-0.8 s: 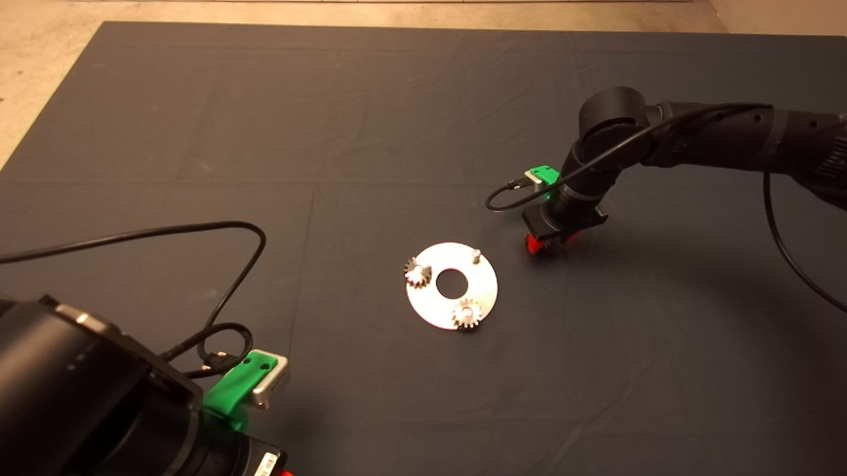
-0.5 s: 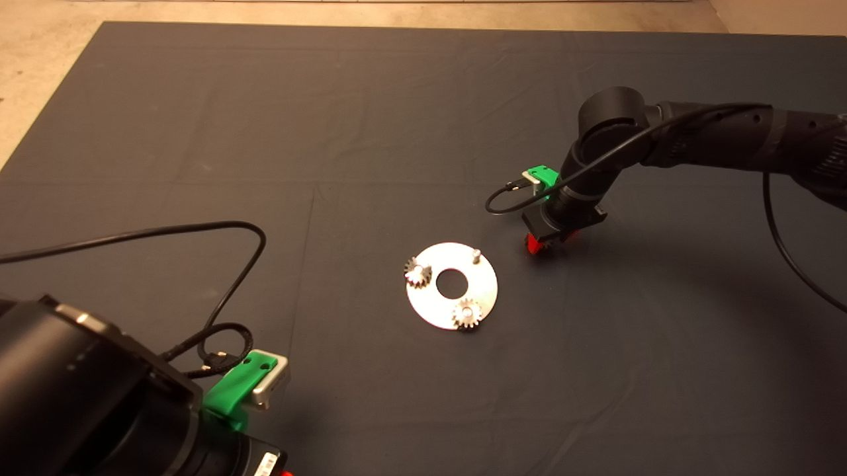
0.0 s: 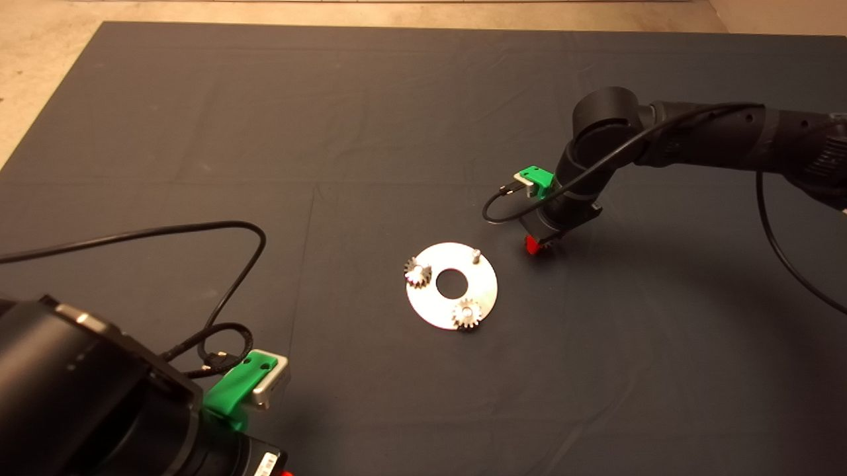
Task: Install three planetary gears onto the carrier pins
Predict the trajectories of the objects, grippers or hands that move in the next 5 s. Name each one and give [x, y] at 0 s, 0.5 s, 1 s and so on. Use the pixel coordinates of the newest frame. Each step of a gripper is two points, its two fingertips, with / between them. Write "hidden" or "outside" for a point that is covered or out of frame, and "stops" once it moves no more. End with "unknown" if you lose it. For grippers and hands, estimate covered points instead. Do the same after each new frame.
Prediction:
small silver gear: [540, 239] [540, 239] [539, 239] [538, 239] [530, 232] [514, 219] [501, 219] [488, 219] [482, 226] [476, 232] [471, 238]
robot's right gripper: [532, 250]/[556, 238] [522, 247]/[543, 233] [523, 243]/[540, 232] [524, 242]/[540, 232] [519, 239]/[535, 230] [501, 215]/[518, 205] [477, 216]/[493, 206] [475, 220]/[491, 209] [474, 229]/[491, 219] [466, 237]/[483, 226] [457, 241]/[473, 230]

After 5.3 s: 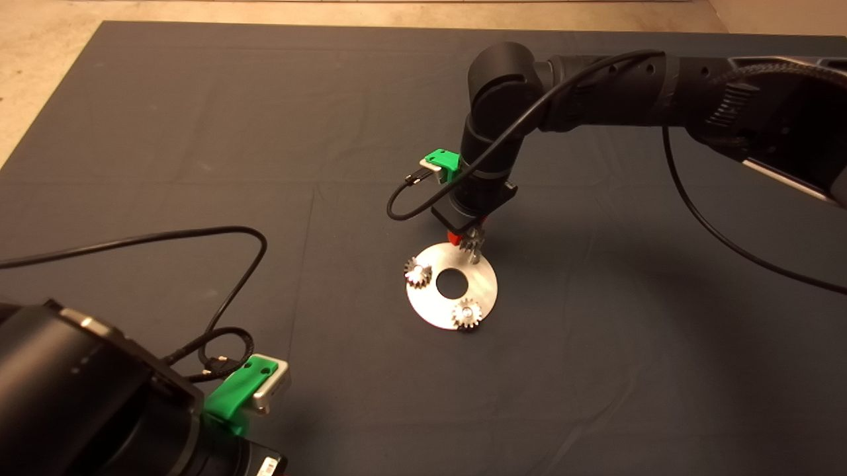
small silver gear: [470, 238] [472, 249] [477, 251] stops
robot's left gripper: outside outside outside outside outside outside outside outside outside [247, 450]/outside [257, 439]/[332, 472]
robot's right gripper: [456, 242]/[473, 231] [457, 251]/[473, 239] [467, 254]/[483, 244] [467, 254]/[483, 243] [467, 253]/[482, 243] [465, 254]/[482, 243] [462, 260]/[481, 245] [461, 261]/[485, 243] [518, 251]/[546, 235] [570, 284]/[601, 268] [610, 343]/[653, 329]

